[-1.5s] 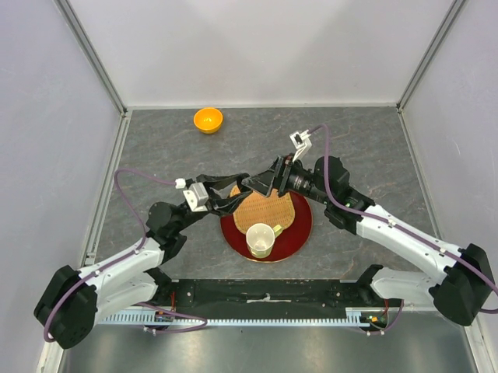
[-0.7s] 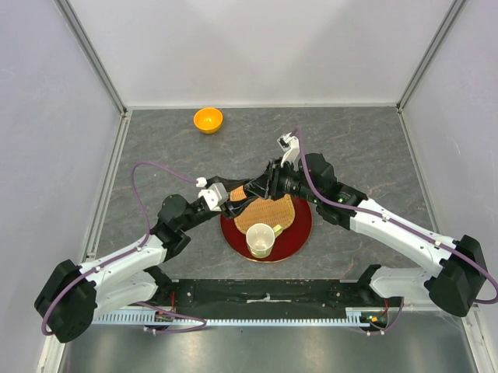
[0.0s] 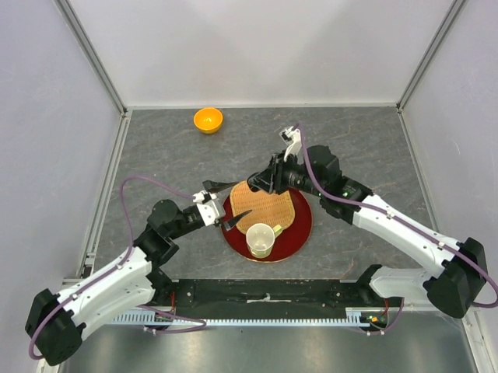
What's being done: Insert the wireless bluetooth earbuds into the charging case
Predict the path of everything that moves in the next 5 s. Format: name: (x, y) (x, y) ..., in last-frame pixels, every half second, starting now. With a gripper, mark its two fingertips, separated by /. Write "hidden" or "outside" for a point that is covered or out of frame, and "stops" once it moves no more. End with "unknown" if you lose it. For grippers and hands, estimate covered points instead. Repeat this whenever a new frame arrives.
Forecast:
black charging case: (254, 183) (256, 194) (257, 205) (255, 211) (254, 214) (253, 216) (252, 213) (251, 210) (250, 206) (248, 208) (240, 198)
robot's left gripper: (239, 183)/(251, 209) (239, 186)/(250, 212) (245, 185)/(255, 213) (258, 191)/(261, 222) (263, 194)/(258, 225) (262, 197)/(257, 227) (260, 201)/(256, 230) (260, 198)/(259, 222) (260, 195)/(259, 218) (255, 197)/(257, 217) (244, 187)/(252, 205)
robot's right gripper: (251, 179)/(256, 177) (253, 196)/(254, 192) (255, 204)/(254, 200) (252, 212)/(251, 208) (250, 216)/(249, 212) (250, 217)/(248, 214) (249, 216)/(247, 213) (247, 211)/(246, 208) (246, 209)/(244, 205) (242, 203)/(242, 195) (245, 196)/(249, 186)

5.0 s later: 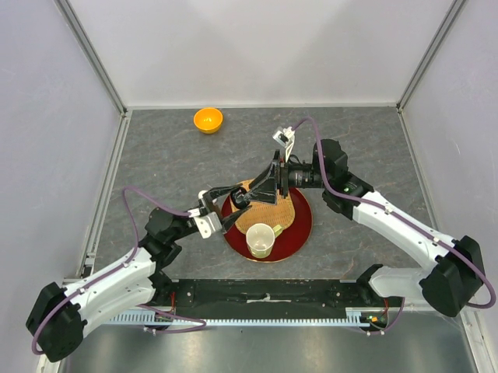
black charging case: (240, 197) (239, 195) (239, 193) (237, 191) (237, 190) (251, 188) (259, 197) (261, 199) stops
robot's left gripper: (244, 186)/(252, 204) (243, 182)/(252, 201) (243, 181)/(253, 199) (242, 179)/(252, 197) (242, 181)/(252, 199) (234, 181)/(249, 208) (241, 172)/(252, 193) (256, 193)/(257, 206) (259, 195)/(259, 201) (262, 196)/(262, 203) (263, 197)/(263, 201)
robot's right gripper: (245, 196)/(249, 186) (243, 193)/(246, 187) (240, 193)/(242, 191) (239, 197)/(240, 193) (239, 197)/(240, 195) (255, 193)/(256, 190) (264, 204)/(265, 200) stops

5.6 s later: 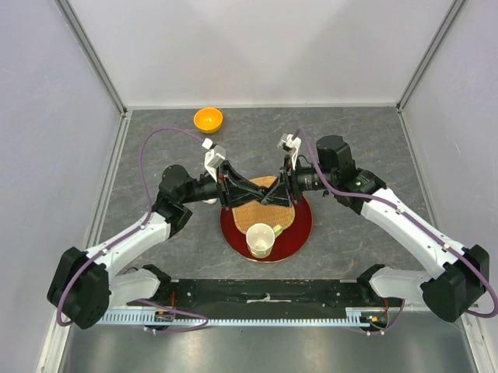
black charging case: (261, 194) (258, 188) (246, 188) (245, 185) (245, 184) (244, 184) (244, 185) (244, 185) stops
robot's left gripper: (263, 191)/(263, 195) (256, 184)/(257, 188) (242, 184)/(244, 190) (242, 182)/(244, 188) (242, 181)/(244, 187) (242, 181)/(245, 187) (242, 181)/(244, 188) (241, 179)/(246, 191) (241, 179)/(249, 196) (245, 181)/(251, 196) (245, 181)/(250, 192)
robot's right gripper: (262, 201)/(266, 193) (264, 192)/(275, 178) (265, 173)/(271, 178) (264, 170)/(260, 185) (252, 176)/(247, 191) (248, 181)/(243, 192) (247, 181)/(243, 190) (247, 181)/(243, 190) (245, 182)/(242, 189) stops

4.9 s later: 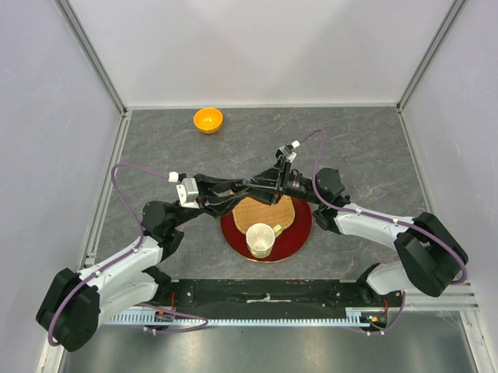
black charging case: (240, 186) (240, 186) (240, 186) (241, 185) (244, 190) (244, 191) (243, 190) (242, 191) (239, 189) (238, 175) (233, 177)
robot's left gripper: (245, 181)/(249, 192) (247, 183)/(250, 191) (247, 183)/(250, 190) (246, 183)/(249, 190) (250, 190)/(252, 197) (250, 191)/(252, 198) (249, 190)/(251, 197) (250, 194)/(251, 202) (247, 192)/(249, 199) (245, 186)/(248, 193) (241, 177)/(245, 184)
robot's right gripper: (243, 183)/(241, 190) (242, 184)/(240, 191) (242, 182)/(239, 192) (254, 176)/(266, 174) (253, 195)/(269, 188) (253, 194)/(268, 188) (250, 193)/(265, 188) (248, 184)/(261, 181) (273, 166)/(290, 164) (330, 164)/(352, 177) (341, 158)/(363, 173)

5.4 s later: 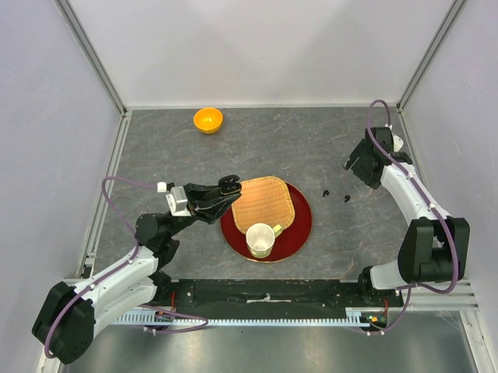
black earbud: (346, 199) (346, 199) (346, 199) (346, 199) (346, 199) (346, 199) (346, 199) (346, 199) (346, 199) (339, 189) (325, 170)
robot's right gripper: (348, 169)/(366, 181) (348, 184)/(359, 191) (347, 192)/(356, 198) (347, 192)/(355, 197) (347, 194)/(355, 198) (347, 195)/(354, 199) (345, 194)/(353, 199) (346, 195)/(353, 199) (346, 195)/(352, 198) (346, 195)/(349, 197) (330, 166)/(333, 167)

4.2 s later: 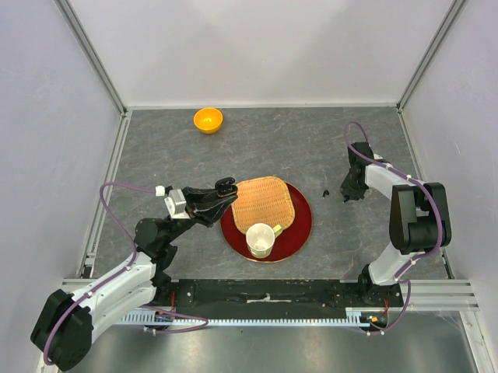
black charging case: (226, 187) (228, 186) (230, 185) (233, 187) (236, 189) (235, 190) (234, 190) (234, 191) (234, 192) (233, 195) (231, 199)
black earbud: (346, 199) (332, 180) (318, 160) (288, 166) (255, 178) (243, 188) (239, 190) (238, 190) (238, 191) (237, 194) (235, 194)
robot's left gripper: (233, 188)/(236, 195) (233, 188)/(237, 194) (236, 187)/(240, 193) (240, 188)/(243, 194) (243, 192)/(245, 198) (242, 192)/(245, 199) (242, 193)/(244, 199) (242, 193)/(244, 199) (241, 193)/(244, 200) (240, 197)/(243, 204) (237, 201)/(240, 207)
robot's right gripper: (347, 196)/(351, 198) (339, 185)/(342, 186) (321, 157)/(325, 157) (281, 163)/(285, 162) (254, 176)/(257, 174) (241, 189)/(244, 185) (239, 188)/(242, 184) (239, 187)/(242, 183) (240, 187)/(243, 184) (238, 190)/(241, 186) (236, 192)/(239, 189)

